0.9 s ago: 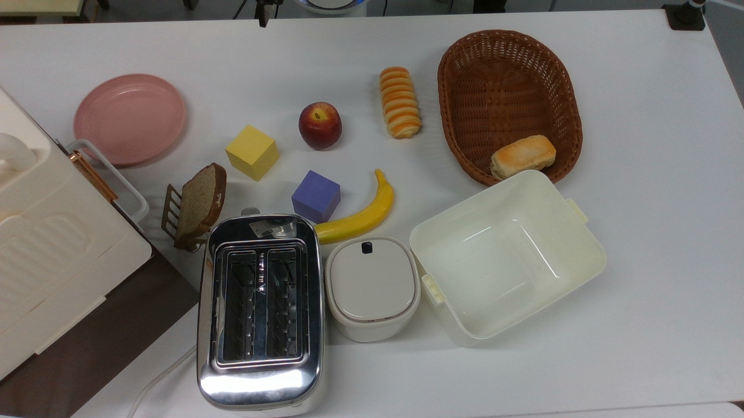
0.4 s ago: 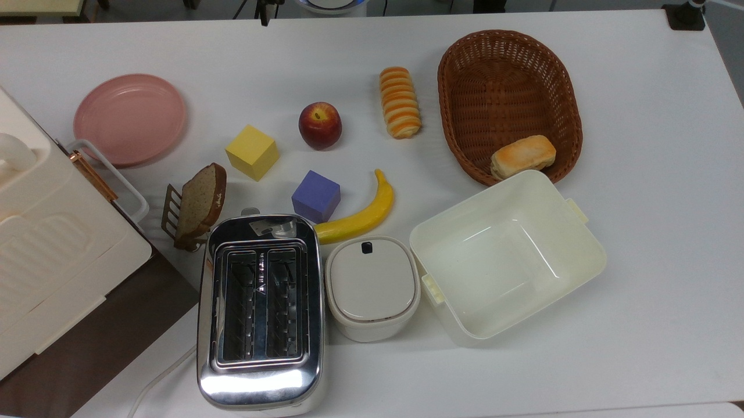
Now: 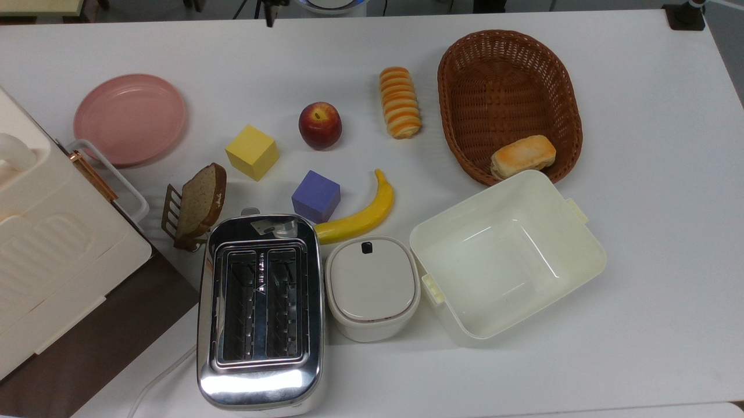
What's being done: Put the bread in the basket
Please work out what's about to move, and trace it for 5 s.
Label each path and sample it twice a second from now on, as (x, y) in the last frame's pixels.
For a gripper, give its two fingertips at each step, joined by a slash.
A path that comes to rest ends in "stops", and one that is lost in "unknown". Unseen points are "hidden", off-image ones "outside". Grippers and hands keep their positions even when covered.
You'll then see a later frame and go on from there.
gripper: (205, 8)/(269, 22) (285, 33)/(344, 38) (329, 51)/(383, 57) (325, 50)/(379, 56) (354, 60)/(405, 62) (352, 70)/(402, 72) (343, 74)/(392, 74) (358, 83)/(403, 81) (369, 103)/(414, 99) (375, 113)/(419, 109) (391, 118)/(415, 115)

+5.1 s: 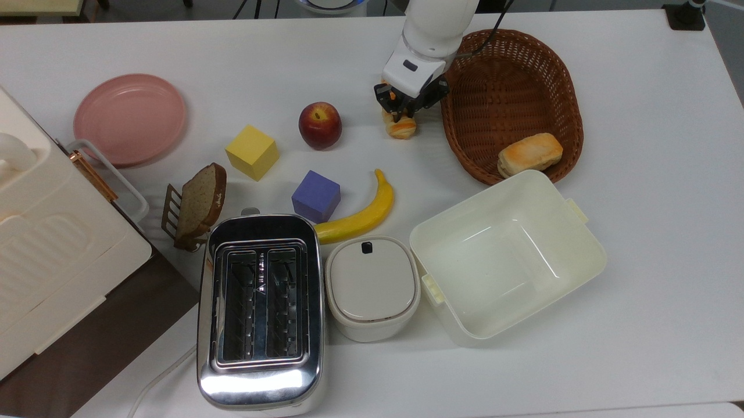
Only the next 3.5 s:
striped long bread roll: (399, 103) (398, 105) (388, 106) (433, 78) (494, 41) (492, 105) (490, 113) (489, 115)
gripper: (396, 118)/(409, 117) (400, 119)/(404, 119) (386, 121)/(390, 121) (438, 92)/(443, 92) (498, 57)/(503, 57) (496, 52)/(520, 50) (466, 53)/(517, 52) (272, 33)/(332, 53)

